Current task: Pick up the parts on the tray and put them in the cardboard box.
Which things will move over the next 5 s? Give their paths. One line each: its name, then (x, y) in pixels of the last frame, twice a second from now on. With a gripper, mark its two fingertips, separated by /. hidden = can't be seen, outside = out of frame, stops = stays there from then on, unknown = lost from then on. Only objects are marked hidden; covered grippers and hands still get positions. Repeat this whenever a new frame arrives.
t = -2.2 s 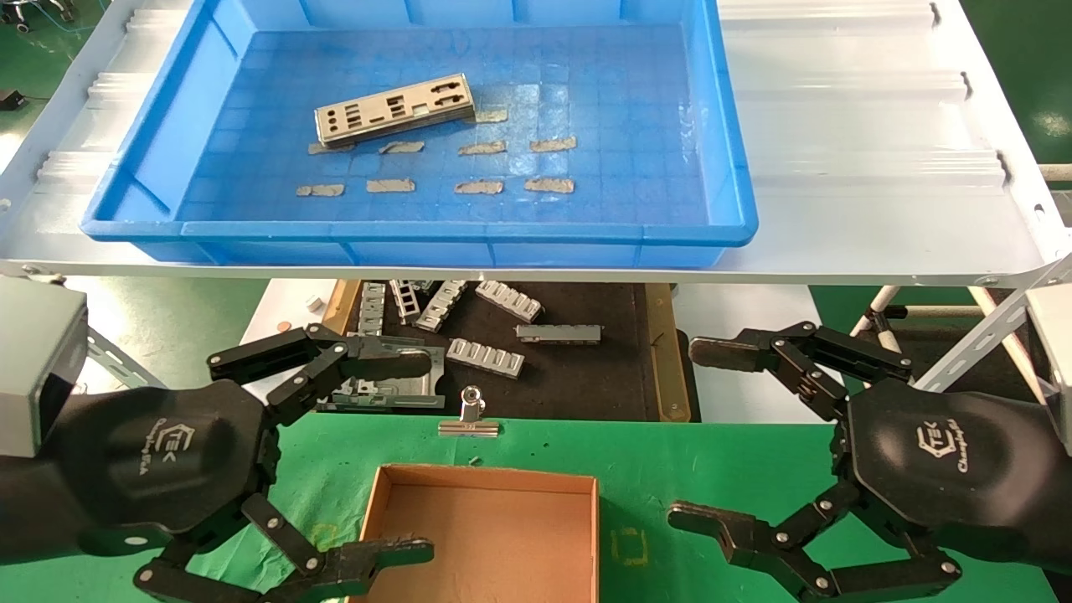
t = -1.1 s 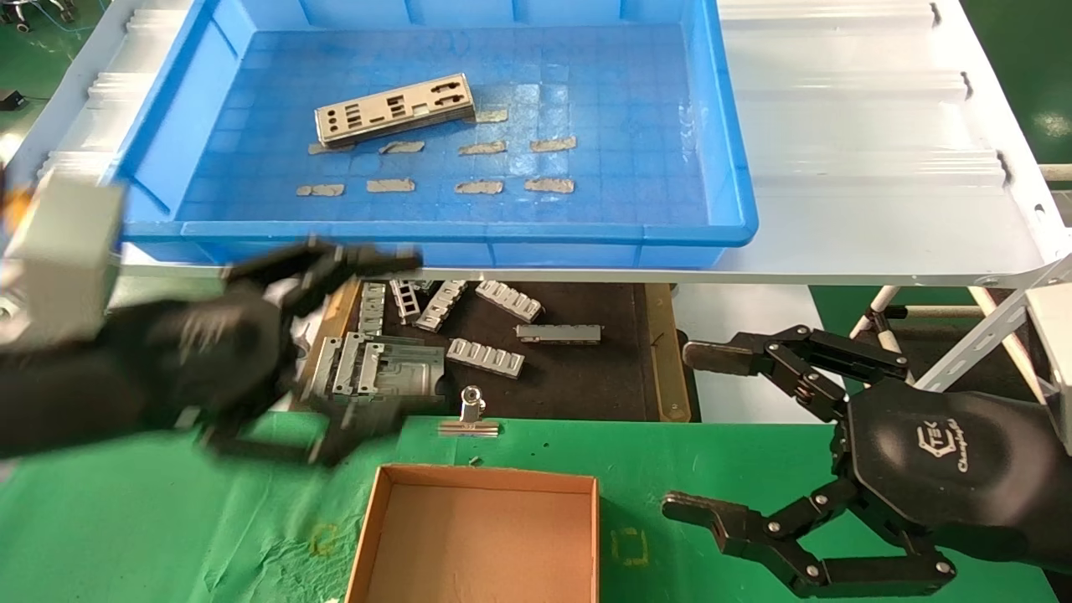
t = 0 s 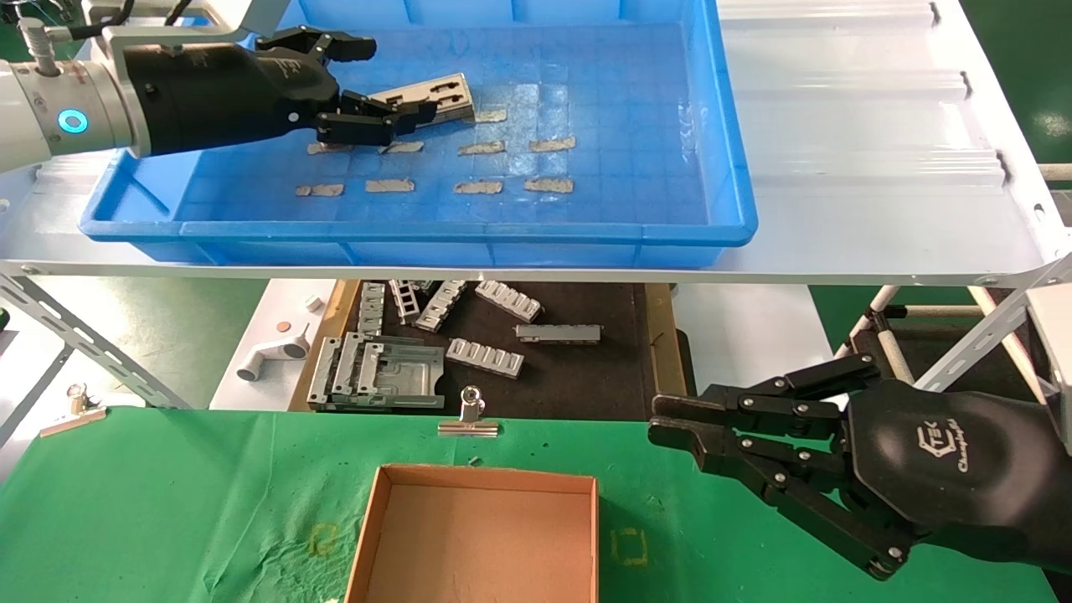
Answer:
left gripper: (373, 47)/(435, 109) (370, 64)/(427, 128) (375, 73)/(426, 133) (393, 79)/(426, 115) (405, 86)/(417, 101) (402, 85)/(409, 95) (391, 80)/(404, 93) (369, 72)/(403, 104) (353, 72)/(403, 116) (362, 77)/(402, 111) (369, 79)/(400, 106)

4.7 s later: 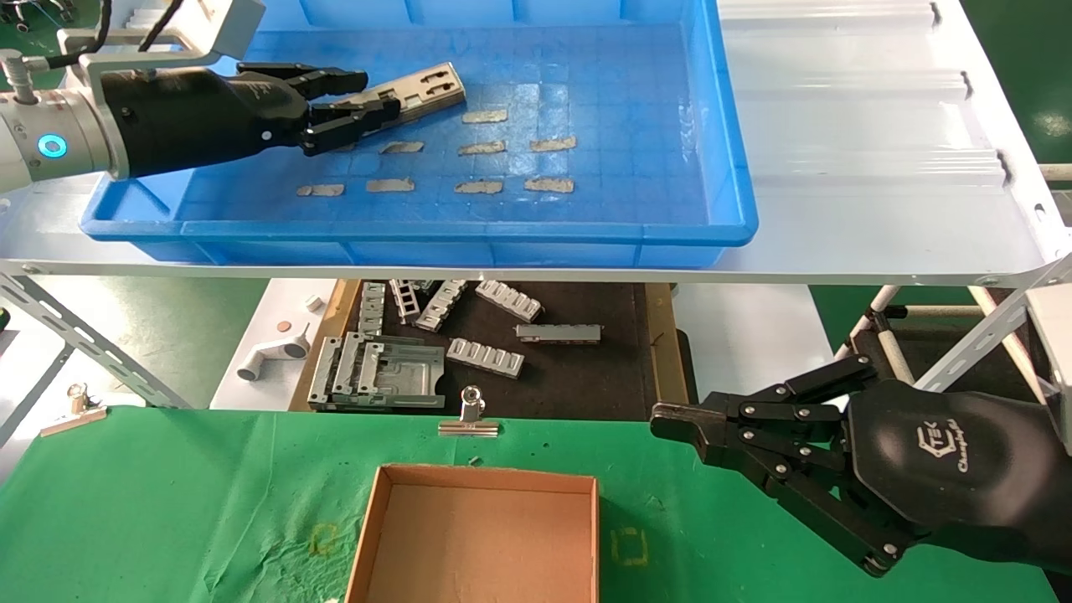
silver I/O shield plate: (387, 102) (387, 101) (384, 82) (411, 135) (437, 202) (455, 326) (473, 449) (487, 544) stops
left gripper: (367, 79)/(400, 107) (370, 79)/(400, 106) (369, 59)/(400, 87) (396, 105)/(417, 150) (423, 167)/(434, 226) (446, 292)/(449, 349) (468, 418)/(464, 472) (485, 515)/(475, 568) (479, 514)/(471, 569) (475, 486)/(467, 571) (477, 453)/(486, 560)

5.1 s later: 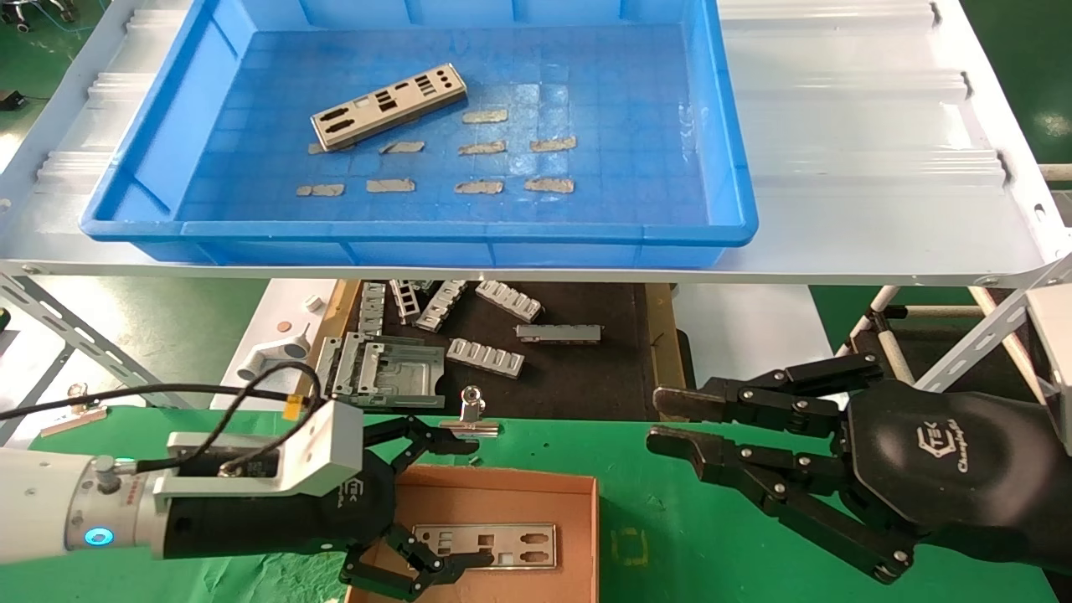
left gripper: (477, 446)/(491, 558) (479, 409)/(494, 534) (431, 363)/(477, 524) (426, 362)/(440, 548) stops
right gripper: (655, 399)/(648, 439) (670, 370)/(652, 479) (687, 353)/(665, 508) stops

